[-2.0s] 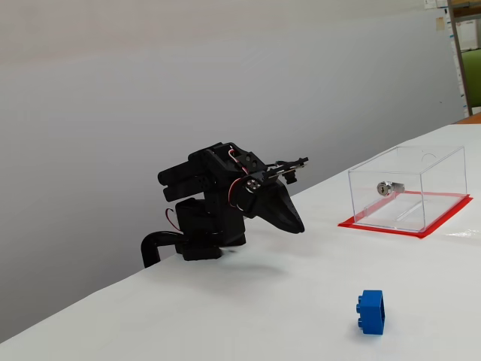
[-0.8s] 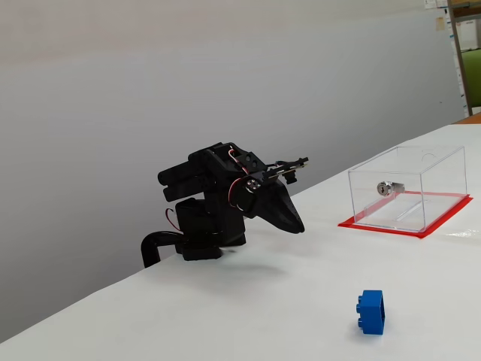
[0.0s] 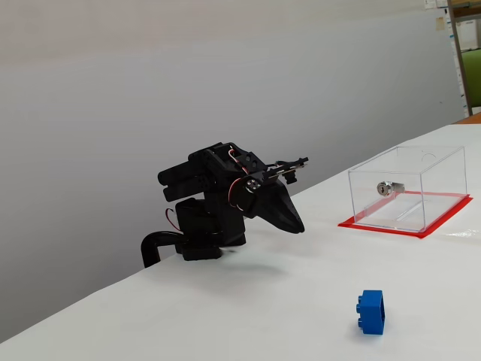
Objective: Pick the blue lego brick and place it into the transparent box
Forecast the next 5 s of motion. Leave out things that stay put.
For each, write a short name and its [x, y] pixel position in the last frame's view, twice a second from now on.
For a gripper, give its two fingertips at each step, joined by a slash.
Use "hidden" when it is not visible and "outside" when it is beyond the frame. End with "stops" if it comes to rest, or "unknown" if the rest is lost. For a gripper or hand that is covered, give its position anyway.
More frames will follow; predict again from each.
black gripper: [298, 232]/[303, 230] [298, 232]/[303, 230] [298, 232]/[303, 230] [298, 232]/[303, 230] [298, 232]/[303, 230] [299, 232]/[304, 230] [299, 222]/[304, 221] [318, 169]/[323, 168] [352, 163]/[358, 161] [343, 173]/[349, 172] [322, 188]/[329, 187]

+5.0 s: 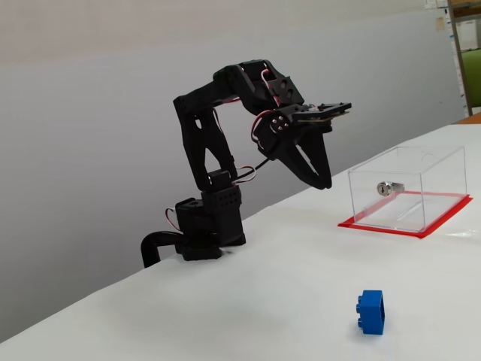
blue lego brick: [371, 312] [371, 312] [371, 312] [371, 312] [371, 312] [371, 312] [371, 312] [371, 312] [371, 312] [371, 312] [383, 314]
black gripper: [322, 188]/[329, 187] [311, 196]/[318, 195] [330, 220]/[342, 216] [330, 254]/[364, 238] [323, 273]/[376, 253] [327, 287]/[384, 268] [331, 302]/[389, 285] [334, 317]/[392, 302] [345, 322]/[401, 307] [351, 319]/[407, 304] [367, 312]/[407, 304]

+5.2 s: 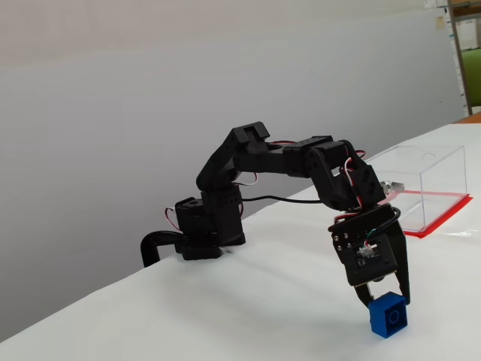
blue lego brick: [388, 314] [388, 314] [390, 317] [390, 317] [390, 314] [391, 311] [391, 309] [392, 309] [400, 295] [409, 238] [394, 147]
black gripper: [374, 310]/[407, 304] [374, 311]/[407, 304] [375, 302]/[422, 283] [356, 313]/[403, 294] [359, 316]/[406, 299] [363, 320]/[409, 304] [366, 321]/[412, 306] [372, 317]/[413, 304] [387, 301]/[413, 294] [396, 248]/[420, 232] [382, 158]/[397, 134]

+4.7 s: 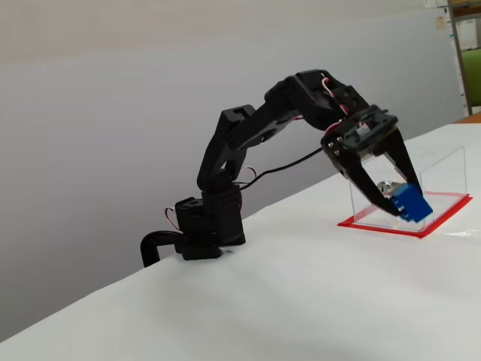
blue lego brick: [411, 203] [391, 122] [405, 91] [409, 90] [405, 116] [403, 131] [398, 152] [390, 189] [385, 211] stops
black gripper: [397, 214]/[421, 197] [380, 132]/[391, 108] [398, 99]/[403, 83] [407, 94]/[409, 88] [408, 119]/[409, 116] [406, 133]/[408, 129] [406, 138]/[407, 134] [408, 136]/[407, 132] [403, 121]/[402, 118] [386, 88]/[387, 85] [344, 101]/[348, 99]

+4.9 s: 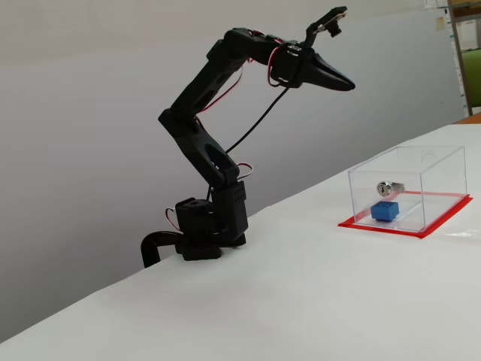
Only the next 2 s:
black gripper: [349, 89]/[354, 86] [320, 152]/[326, 149] [306, 206]/[313, 203] [302, 227]/[309, 224] [298, 231]/[304, 228]

